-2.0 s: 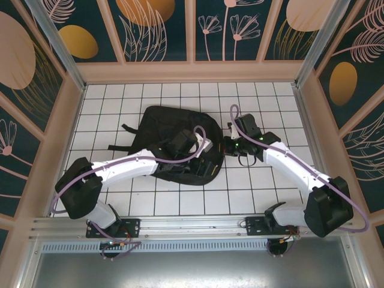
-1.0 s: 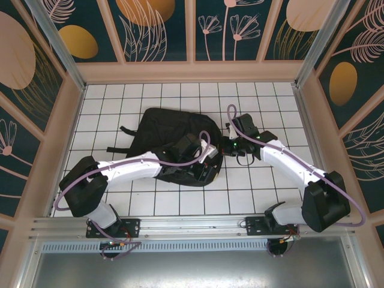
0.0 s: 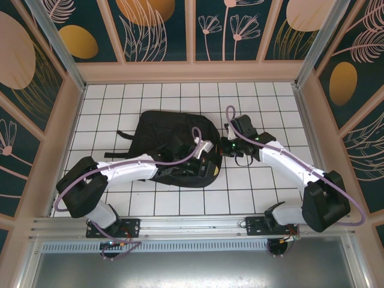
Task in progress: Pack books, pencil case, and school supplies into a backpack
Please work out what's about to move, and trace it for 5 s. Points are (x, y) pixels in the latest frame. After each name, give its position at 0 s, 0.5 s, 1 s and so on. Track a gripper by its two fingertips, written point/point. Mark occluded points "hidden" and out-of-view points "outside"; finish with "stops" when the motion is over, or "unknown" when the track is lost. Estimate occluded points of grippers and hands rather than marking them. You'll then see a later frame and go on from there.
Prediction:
left gripper: (218, 169)/(216, 174) (218, 168)/(216, 173) (213, 169)/(211, 174) (207, 170)/(205, 175) (202, 170)/(200, 174) (198, 171)/(196, 175) (196, 173)/(195, 179) (198, 171)/(196, 179) (201, 165)/(197, 172) (203, 167)/(199, 173) (206, 170)/(202, 175)

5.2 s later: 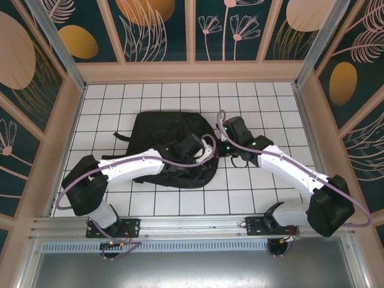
left gripper: (208, 170)/(203, 175) (203, 168)/(200, 173) (200, 167)/(197, 173) (194, 174)/(191, 179) (192, 173)/(189, 180) (191, 172)/(187, 180) (193, 152)/(191, 160) (208, 164)/(204, 170) (210, 166)/(206, 172) (208, 165)/(205, 171) (203, 165)/(200, 171)

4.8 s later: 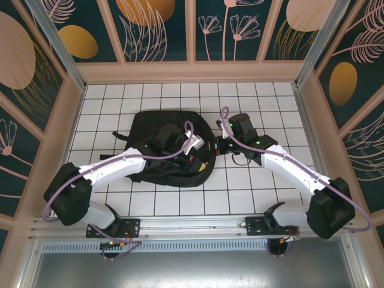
left gripper: (206, 165)/(202, 170) (199, 166)/(196, 171) (192, 171)/(190, 176) (192, 171)/(189, 177) (187, 162)/(185, 171) (179, 148)/(175, 157) (171, 133)/(163, 141) (163, 118)/(151, 125) (185, 133)/(169, 147) (202, 145)/(185, 163) (211, 152)/(198, 168)
right gripper: (209, 143)/(210, 149) (211, 143)/(211, 150) (216, 139)/(217, 145) (210, 132)/(210, 140) (210, 132)/(210, 143) (214, 136)/(213, 147) (218, 139)/(216, 151) (221, 143)/(220, 155) stops

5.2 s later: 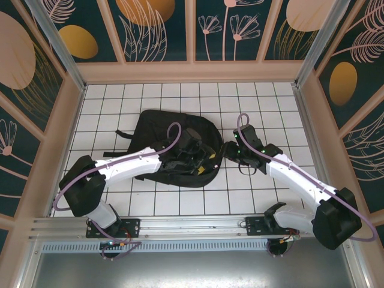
left gripper: (215, 155)/(203, 170) (217, 158)/(208, 170) (214, 163)/(209, 168) (211, 160)/(206, 165) (205, 158)/(204, 163) (199, 156)/(201, 163) (199, 152)/(200, 160) (204, 156)/(201, 163) (205, 161)/(200, 167) (206, 163)/(200, 167) (207, 165)/(201, 167)
right gripper: (223, 144)/(220, 157) (223, 144)/(220, 157) (223, 144)/(220, 157) (218, 147)/(216, 157) (214, 148)/(212, 157) (209, 149)/(208, 155) (211, 150)/(210, 157) (213, 141)/(213, 151) (216, 135)/(216, 147) (216, 135)/(218, 148) (216, 136)/(221, 149)

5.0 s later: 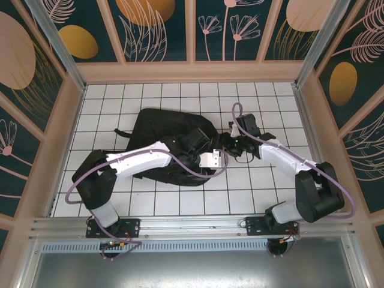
black backpack: (170, 146) (170, 146) (170, 146) (169, 146) (167, 146) (164, 145) (162, 146) (161, 146) (164, 145) (166, 145) (167, 145)
left gripper: (208, 165)/(201, 167) (212, 166)/(204, 167) (211, 166)/(204, 168) (207, 167)/(202, 168) (201, 166)/(197, 168) (198, 166)/(193, 167) (198, 163)/(193, 165) (186, 170)/(181, 173) (176, 175)/(171, 178) (181, 173)/(175, 175) (187, 169)/(181, 172)
right gripper: (216, 136)/(221, 149) (217, 137)/(220, 148) (215, 137)/(217, 146) (212, 137)/(212, 144) (208, 136)/(208, 143) (204, 136)/(204, 143) (201, 136)/(201, 142) (201, 137)/(201, 143) (205, 135)/(205, 142) (207, 131)/(207, 139) (208, 126)/(210, 137)

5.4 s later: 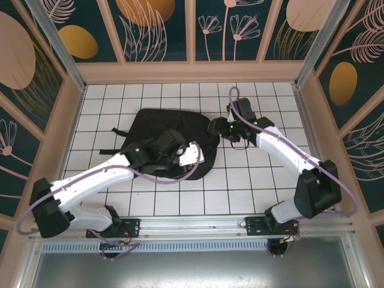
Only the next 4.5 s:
black backpack: (169, 145) (174, 147) (179, 150) stops
left gripper: (191, 166)/(185, 169) (207, 161)/(201, 164) (222, 157)/(217, 160) (223, 152)/(219, 156) (227, 154)/(224, 163) (226, 144)/(222, 157) (225, 144)/(220, 157) (223, 145)/(219, 157) (220, 147)/(217, 157) (219, 149)/(216, 157)
right gripper: (209, 123)/(212, 135) (207, 116)/(209, 128) (204, 109)/(206, 122) (233, 115)/(232, 125) (236, 134)/(233, 142) (240, 137)/(237, 145) (237, 140)/(234, 147) (231, 142)/(228, 150) (226, 144)/(224, 152) (228, 144)/(226, 152)

